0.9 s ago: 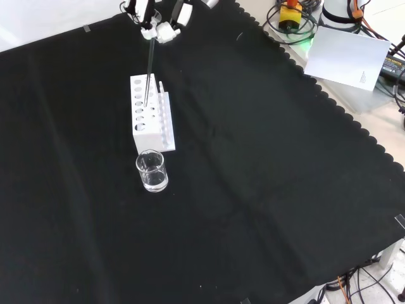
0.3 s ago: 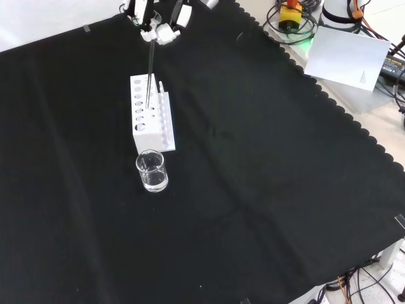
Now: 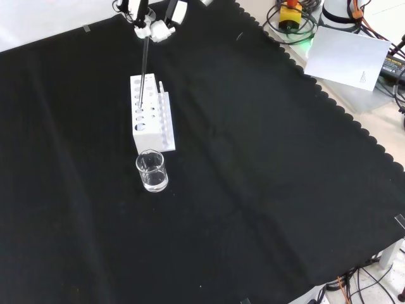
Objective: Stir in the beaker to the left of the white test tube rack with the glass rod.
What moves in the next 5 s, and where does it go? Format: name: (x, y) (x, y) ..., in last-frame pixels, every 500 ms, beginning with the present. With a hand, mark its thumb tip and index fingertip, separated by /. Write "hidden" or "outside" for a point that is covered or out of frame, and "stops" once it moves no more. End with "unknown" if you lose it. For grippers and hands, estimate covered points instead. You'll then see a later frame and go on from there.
glass rod: (145, 61) (153, 79) (146, 92) (146, 108) (141, 113) (145, 118) (153, 123) (154, 129) (155, 135) (156, 141) (153, 134)
five-fingered robot hand: (152, 32)/(144, 33) (160, 49)/(153, 50) (154, 59)/(147, 61) (152, 77)/(144, 80) (145, 81)/(138, 85) (150, 87)/(142, 91) (157, 94)/(149, 98) (158, 103)/(150, 108) (159, 112)/(151, 118) (160, 118)/(153, 125) (157, 112)/(150, 118)

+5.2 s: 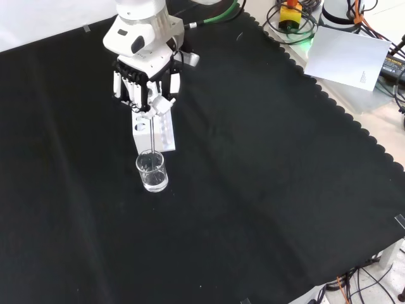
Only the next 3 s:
glass rod: (152, 132) (158, 139) (148, 131) (144, 130) (143, 133) (143, 134) (148, 128)
five-fingered robot hand: (156, 109)/(149, 115) (161, 117)/(154, 123) (152, 107)/(144, 113) (147, 106)/(140, 112) (146, 110)/(138, 115) (146, 111)/(138, 117) (151, 105)/(144, 110)

